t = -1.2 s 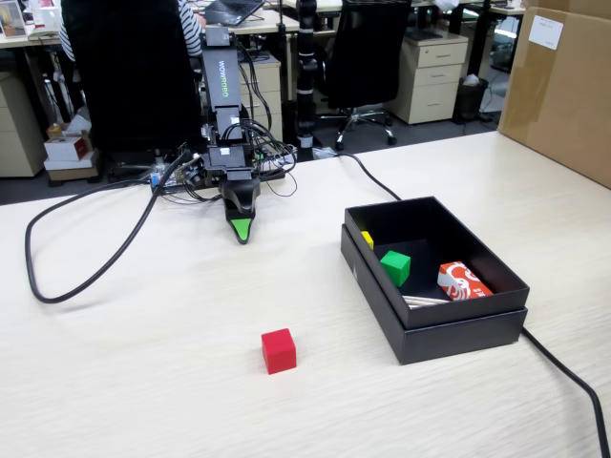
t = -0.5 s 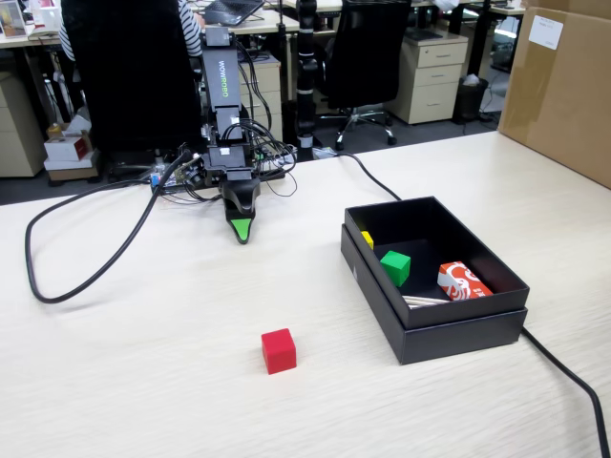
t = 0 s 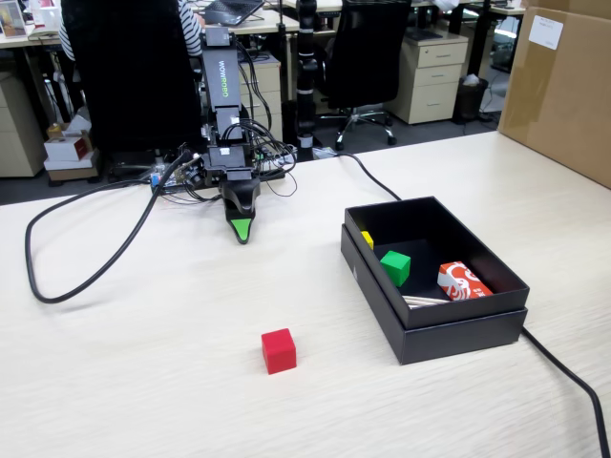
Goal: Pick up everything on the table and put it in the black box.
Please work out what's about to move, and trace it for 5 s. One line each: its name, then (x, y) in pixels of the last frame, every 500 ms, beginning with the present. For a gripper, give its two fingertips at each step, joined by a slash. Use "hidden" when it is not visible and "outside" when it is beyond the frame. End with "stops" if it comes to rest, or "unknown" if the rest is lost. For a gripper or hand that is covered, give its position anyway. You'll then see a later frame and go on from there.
red cube: (279, 351) (279, 351) (279, 351) (279, 351) (279, 351) (279, 351) (277, 345) (313, 301) (376, 232) (405, 226) (409, 248)
black robot gripper: (243, 241)/(245, 212) (243, 241)/(245, 212) (244, 238)/(247, 213) (260, 238)/(265, 222) (284, 281)/(291, 278) (281, 332)/(291, 346) (276, 340)/(285, 358) (311, 300)/(324, 311) (371, 234)/(393, 235) (399, 227)/(422, 226) (401, 243)/(431, 245)

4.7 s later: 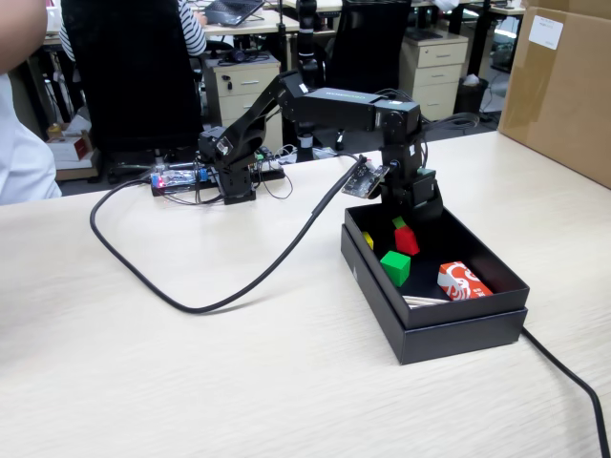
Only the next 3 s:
red cube: (408, 239) (411, 253) stops
black robot gripper: (402, 240)/(424, 239) (401, 244)/(435, 248) (339, 165)/(367, 135) (267, 202)/(276, 184) (256, 237)/(261, 215) stops

